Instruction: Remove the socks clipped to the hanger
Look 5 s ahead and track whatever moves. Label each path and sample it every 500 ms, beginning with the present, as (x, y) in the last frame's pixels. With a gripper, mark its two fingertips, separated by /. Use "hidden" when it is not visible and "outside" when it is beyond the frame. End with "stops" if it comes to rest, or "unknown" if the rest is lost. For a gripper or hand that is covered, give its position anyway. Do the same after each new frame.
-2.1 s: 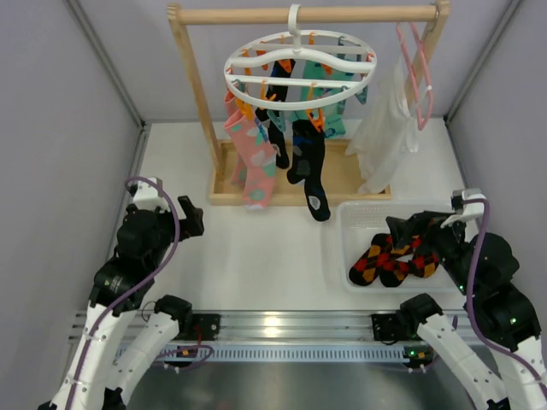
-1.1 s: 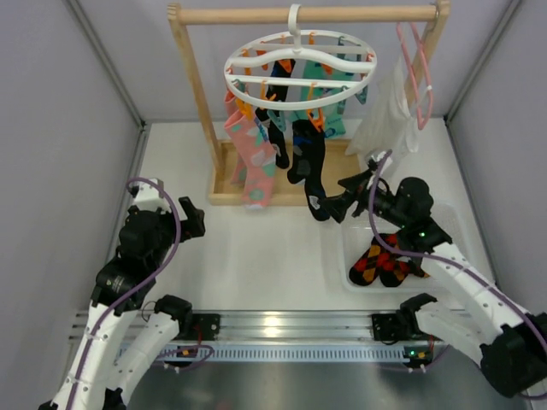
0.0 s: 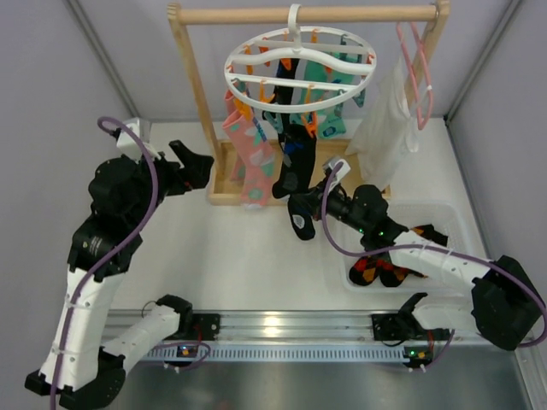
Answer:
black patterned sock: (297, 175) (291, 178) (290, 182) (287, 185) (284, 194) (285, 213) (310, 230) (351, 226) (398, 224) (416, 233) (421, 239)
black patterned sock: (283, 111) (289, 106) (294, 101) (297, 101) (298, 100) (303, 99) (299, 110) (296, 117) stops
robot's left gripper: (181, 163)/(212, 158) (252, 162)/(294, 170) (256, 135)/(300, 138) (267, 125)/(304, 127) (272, 122)/(297, 122) (282, 119)/(291, 119) (263, 137)/(300, 139) (220, 171)/(258, 171) (197, 193)/(233, 193) (163, 194)/(199, 185) (163, 209)/(198, 202)
robot's right gripper: (293, 194)/(293, 194) (284, 201)/(284, 201) (279, 204)/(279, 203) (276, 205)/(276, 205) (271, 210)/(271, 210) (270, 214)/(270, 213) (303, 212)/(304, 212) (350, 207)/(350, 207) (401, 207)/(401, 207) (417, 211)/(418, 212) (398, 205)/(429, 217)

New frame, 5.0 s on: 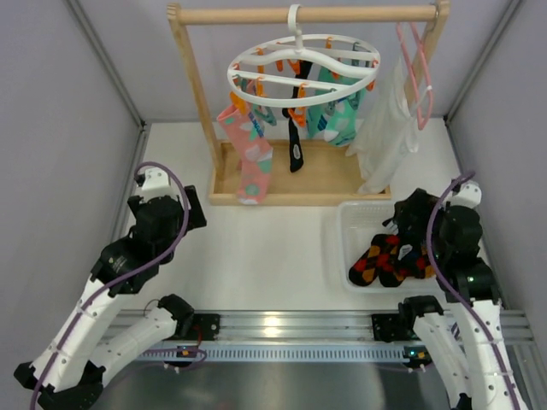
pink dotted sock: (250, 155) (250, 155) (250, 155) (253, 153) (264, 154) (275, 164) (279, 179) (277, 184) (275, 187) (275, 188) (280, 198)
pink dotted sock: (244, 137) (244, 137) (244, 137) (245, 137) (246, 139) (247, 141) (250, 145) stops
robot's left gripper: (163, 210)/(198, 204) (168, 217)/(202, 210) (167, 218)/(201, 211) (170, 217)/(203, 211) (173, 216)/(206, 210) (187, 170)/(220, 167) (231, 140)/(263, 136) (243, 132)/(276, 129) (248, 122)/(273, 120) (259, 118)/(273, 117) (261, 116)/(271, 115)
robot's right gripper: (398, 203)/(429, 214) (310, 208)/(334, 196) (239, 184)/(269, 173) (239, 161)/(270, 160) (273, 171)/(274, 171) (288, 187)/(289, 186) (284, 198)/(285, 198) (280, 204)/(280, 204) (277, 206)/(277, 206) (274, 207)/(275, 207) (279, 214)/(279, 214)

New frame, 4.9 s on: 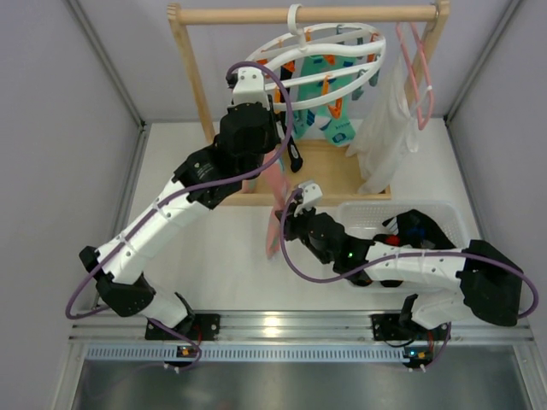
pink dotted sock: (275, 190) (292, 222) (333, 225) (381, 222) (372, 243) stops
pink dotted sock: (251, 146) (251, 146) (246, 145) (246, 145) (246, 145) (246, 145) (246, 145) (246, 145) (250, 148) (265, 157) (282, 168)
black patterned sock: (287, 120) (285, 122) (281, 125) (280, 125) (280, 125) (280, 125) (280, 125) (280, 125) (281, 125) (279, 126) (274, 128)
robot's left gripper: (261, 115)/(271, 114) (254, 121)/(283, 120) (227, 134)/(265, 131) (203, 165)/(239, 161) (201, 175)/(237, 171) (195, 191)/(231, 190) (174, 209)/(210, 207) (170, 213)/(205, 210) (171, 214)/(206, 210) (171, 213)/(206, 209) (184, 198)/(218, 194)
robot's right gripper: (276, 211)/(276, 211) (299, 211)/(299, 211) (352, 208)/(353, 208) (397, 208)/(398, 208) (387, 210)/(417, 219) (328, 206)/(352, 201) (248, 189)/(273, 179) (229, 166)/(252, 162) (247, 162)/(248, 162) (268, 183)/(268, 182) (288, 202)/(288, 202)

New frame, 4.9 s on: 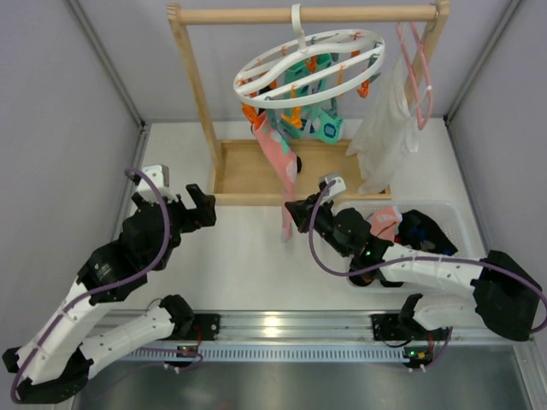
pink dotted sock: (280, 167) (292, 177) (292, 190) (291, 201) (289, 204) (292, 213) (314, 252) (361, 237) (382, 238) (389, 245) (391, 246)
black patterned sock: (275, 127) (268, 133) (270, 133) (270, 133) (270, 133) (270, 133) (269, 134) stops
robot's left gripper: (179, 201)/(213, 197) (214, 166)/(248, 163) (250, 134)/(283, 131) (259, 123)/(287, 120) (261, 121)/(283, 119) (268, 116)/(278, 115) (266, 120)/(288, 119) (255, 139)/(286, 138) (241, 160)/(271, 159) (227, 175)/(258, 174) (215, 184)/(248, 181)
robot's right gripper: (286, 202)/(286, 202) (297, 212)/(297, 212) (294, 222)/(294, 222) (291, 227)/(291, 227) (289, 230)/(289, 230) (290, 232)/(290, 231) (314, 232)/(314, 232) (367, 220)/(367, 220) (399, 224)/(399, 224) (400, 207)/(433, 223) (352, 211)/(384, 208)

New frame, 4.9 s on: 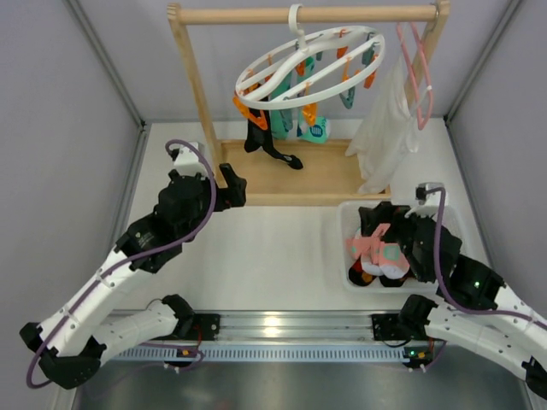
black patterned sock: (266, 135) (266, 135) (266, 135) (262, 136) (253, 146) (245, 161) (252, 167) (264, 174) (275, 179) (288, 179) (301, 179)
robot's left gripper: (212, 184)/(244, 181) (222, 184)/(253, 179) (197, 202)/(228, 195) (192, 212)/(224, 213) (190, 218)/(222, 219) (187, 218)/(219, 218) (180, 217)/(212, 215) (178, 217)/(210, 215) stops
robot's right gripper: (362, 206)/(396, 207) (319, 227)/(344, 213) (281, 189)/(304, 177) (256, 152)/(274, 140) (248, 155)/(248, 155) (235, 167)/(235, 167) (247, 175)/(247, 174) (260, 189)/(260, 188) (269, 194)/(269, 194) (287, 197)/(287, 196) (308, 191)/(309, 190)

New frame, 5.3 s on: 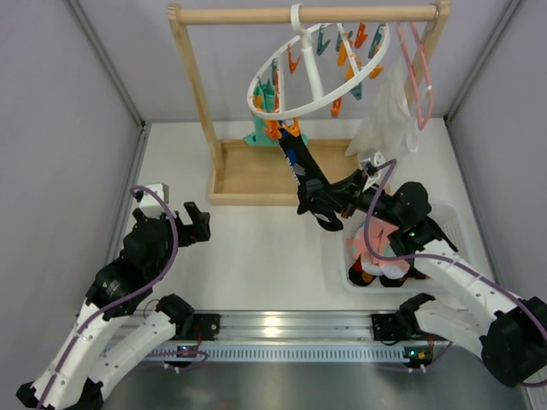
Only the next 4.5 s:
black patterned sock: (308, 179) (292, 181) (277, 190) (287, 190) (290, 192) (291, 191) (291, 190) (288, 182) (289, 188) (310, 201)
robot's left gripper: (175, 218)/(207, 214) (174, 218)/(206, 213) (177, 215)/(208, 210) (246, 183)/(264, 184) (265, 169)/(280, 173) (253, 172)/(269, 175) (279, 165)/(292, 167) (279, 159)/(279, 159) (293, 173)/(293, 173) (318, 177)/(318, 177)
robot's right gripper: (313, 190)/(314, 190) (291, 190)/(291, 189) (276, 201)/(276, 200) (288, 206)/(288, 205) (291, 206)/(291, 206) (291, 203)/(291, 203) (292, 204)/(291, 204) (296, 213)/(299, 189) (328, 198)/(351, 183) (345, 182)/(375, 173)

